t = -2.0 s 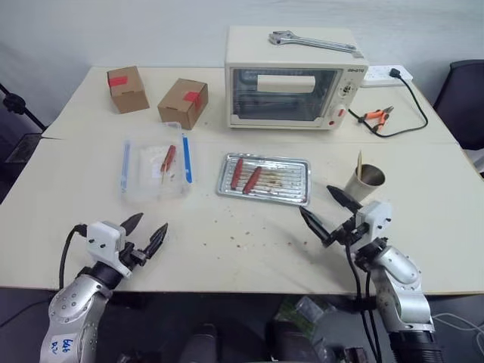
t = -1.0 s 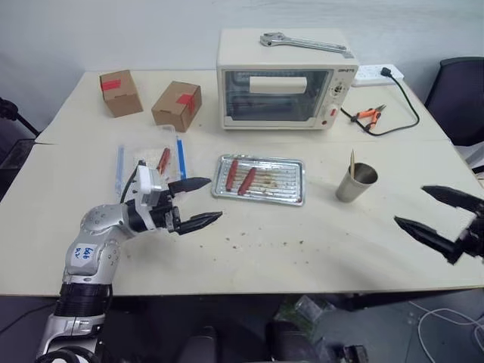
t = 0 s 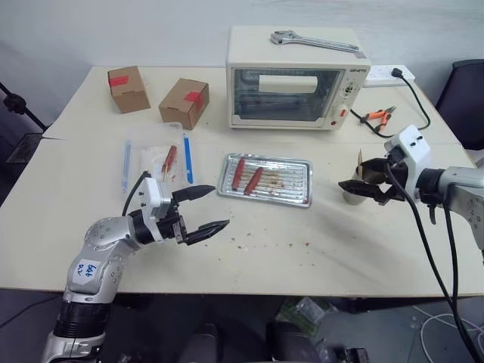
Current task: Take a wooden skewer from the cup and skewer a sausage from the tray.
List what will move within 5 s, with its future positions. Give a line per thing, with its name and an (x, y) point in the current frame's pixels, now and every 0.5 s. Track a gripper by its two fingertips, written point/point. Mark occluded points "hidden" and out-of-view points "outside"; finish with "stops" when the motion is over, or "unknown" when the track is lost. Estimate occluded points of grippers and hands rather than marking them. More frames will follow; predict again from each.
wooden skewer: (360, 174) (359, 172) (359, 172) (358, 172) (359, 175) (363, 169) (341, 152) (286, 150) (260, 160) (234, 170) (175, 195)
left gripper: (216, 188)/(230, 221) (217, 188)/(231, 221) (217, 187)/(231, 220) (216, 186)/(231, 219) (216, 185)/(232, 218) (220, 185)/(235, 218) (239, 169)/(257, 200) (268, 138)/(293, 166) (248, 152)/(264, 171) (228, 166)/(236, 176) (173, 194)/(176, 197)
right gripper: (338, 184)/(359, 164) (337, 180)/(358, 160) (337, 181)/(358, 161) (340, 176)/(364, 157) (346, 168)/(355, 160) (361, 149)/(365, 145) (351, 122)/(354, 119) (304, 119)/(307, 117) (315, 146)/(320, 140) (326, 172)/(333, 163) (344, 242)/(359, 218)

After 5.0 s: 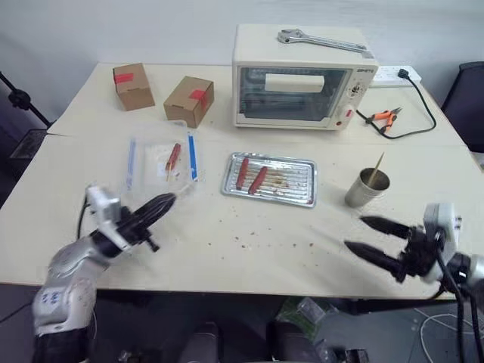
wooden skewer: (175, 195) (168, 199) (172, 202) (169, 198) (175, 192) (177, 192) (179, 191) (178, 192) (184, 194) (196, 219) (207, 219)
red sausage: (258, 180) (248, 181) (245, 181) (247, 181) (250, 176) (252, 176) (253, 175) (246, 179) (244, 188) (259, 199) (271, 211)
red sausage: (242, 173) (233, 174) (231, 173) (231, 174) (230, 175) (230, 175) (231, 175) (227, 173) (228, 173) (229, 173) (233, 173)
metal tray: (270, 180) (260, 179) (258, 178) (259, 176) (259, 175) (259, 175) (259, 175) (253, 183) (253, 185) (253, 185) (258, 185)
left gripper: (173, 194)/(176, 197) (167, 197)/(170, 201) (172, 198)/(175, 201) (173, 193)/(175, 196) (176, 189)/(178, 192) (178, 188)/(180, 191) (180, 187)/(182, 190) (180, 187)/(182, 190) (184, 191)/(186, 194) (195, 216)/(197, 220) (203, 216)/(204, 220)
right gripper: (344, 242)/(359, 218) (282, 212)/(298, 188) (235, 181)/(247, 166) (240, 181)/(249, 167) (252, 170)/(257, 166) (250, 177)/(256, 162) (247, 184)/(255, 158) (250, 185)/(255, 173) (249, 192)/(253, 184) (267, 202)/(269, 194) (278, 215)/(279, 206)

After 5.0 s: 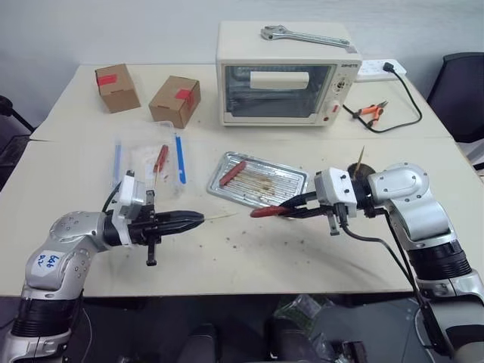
wooden skewer: (207, 219) (216, 220) (221, 219) (222, 222) (225, 225) (228, 226) (232, 227) (235, 227) stops
red sausage: (271, 211) (268, 210) (273, 216) (273, 217) (272, 219) (270, 220) (268, 222) (267, 222) (265, 222) stops
left gripper: (203, 216)/(204, 220) (213, 217)/(213, 221) (216, 216)/(216, 220) (217, 220)/(218, 223) (220, 222)/(220, 226) (225, 223)/(226, 226) (231, 224)/(231, 227) (237, 223)/(237, 227) (242, 220)/(243, 225) stops
right gripper: (278, 215)/(279, 206) (275, 215)/(277, 206) (278, 220)/(280, 212) (279, 221)/(281, 213) (279, 223)/(281, 214) (278, 224)/(279, 215) (276, 225)/(277, 216) (275, 225)/(275, 216) (273, 225)/(274, 216) stops

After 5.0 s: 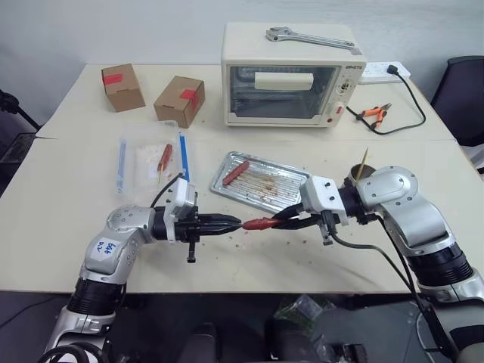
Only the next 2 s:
wooden skewer: (237, 225) (235, 226) (239, 228) (160, 180) (136, 152)
red sausage: (263, 223) (262, 225) (267, 226) (181, 163) (141, 135)
left gripper: (241, 222)/(242, 225) (240, 223)/(241, 227) (244, 224)/(244, 228) (160, 177)/(163, 181) (135, 149)/(138, 151)
right gripper: (271, 228)/(272, 219) (270, 229)/(271, 220) (271, 234)/(266, 206) (299, 234)/(309, 192) (302, 214)/(325, 178)

